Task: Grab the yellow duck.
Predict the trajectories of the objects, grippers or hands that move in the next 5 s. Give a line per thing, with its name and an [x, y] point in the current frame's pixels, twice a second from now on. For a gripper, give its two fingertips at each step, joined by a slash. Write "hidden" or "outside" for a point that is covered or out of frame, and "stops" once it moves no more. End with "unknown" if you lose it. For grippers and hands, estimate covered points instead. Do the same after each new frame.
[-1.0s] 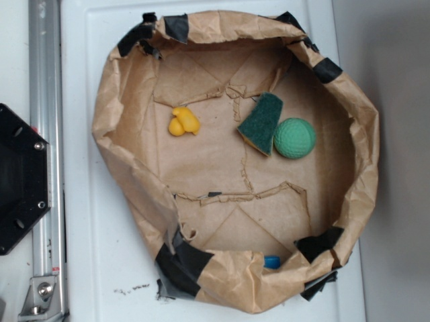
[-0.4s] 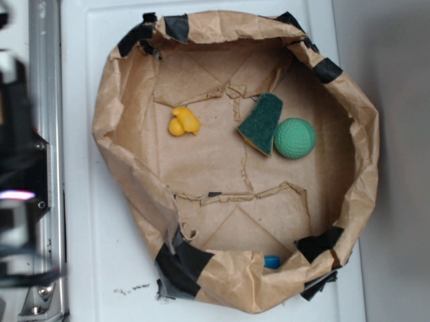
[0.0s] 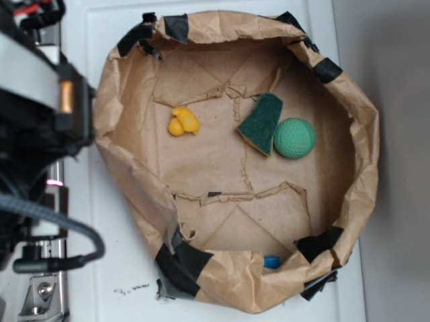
black robot gripper: [24, 111]/[81, 127] [91, 94]/[147, 114] [170, 85]/[225, 107] [178, 97]/[230, 118] [176, 105]/[227, 127] [174, 107]/[225, 129] [168, 111]/[217, 132] [164, 110]/[212, 131] [164, 112]/[206, 130] [171, 115]/[199, 128] [193, 107]/[217, 120]

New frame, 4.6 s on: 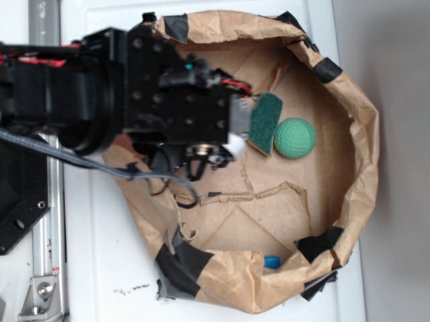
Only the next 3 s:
green and yellow sponge: [261, 124] [261, 125] [262, 126] [262, 126] [262, 128] [261, 128] [269, 130]
green dimpled ball: [294, 138] [295, 139] [295, 139] [295, 140] [294, 142] [294, 143] [302, 144]
black robot gripper: [172, 116]/[198, 128] [198, 105]/[222, 117] [224, 93]/[247, 107] [242, 86]/[263, 100] [224, 97]/[245, 111] [206, 107]/[228, 120] [241, 100]/[262, 110]

